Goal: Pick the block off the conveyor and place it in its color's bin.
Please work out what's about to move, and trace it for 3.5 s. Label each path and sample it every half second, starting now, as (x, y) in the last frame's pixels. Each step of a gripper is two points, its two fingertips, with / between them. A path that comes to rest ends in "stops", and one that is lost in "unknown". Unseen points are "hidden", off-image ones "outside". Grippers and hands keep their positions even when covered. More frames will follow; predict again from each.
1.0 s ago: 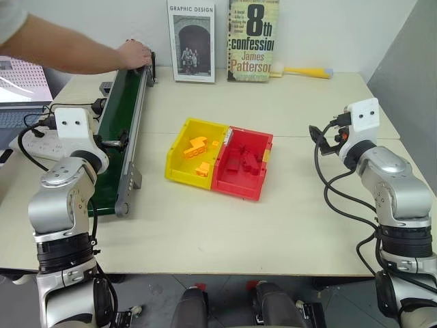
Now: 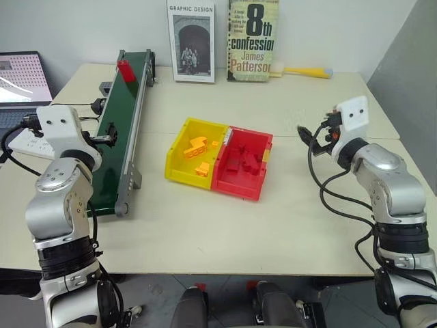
red toy block: (126, 71) (123, 85) (117, 102) (112, 122) (133, 123) (160, 118) (220, 145) (242, 171)
left gripper: (74, 126)/(112, 123) (76, 123)/(113, 120) (82, 126)/(117, 124) (87, 131)/(120, 128) (121, 121)/(146, 122) (160, 108)/(177, 112) (231, 125)/(240, 139) (251, 136)/(258, 161)
right gripper: (298, 126)/(326, 113) (251, 141)/(263, 113) (247, 142)/(258, 111) (247, 143)/(258, 113) (256, 151)/(267, 120) (267, 161)/(279, 127) (278, 175)/(293, 141) (287, 180)/(307, 148)

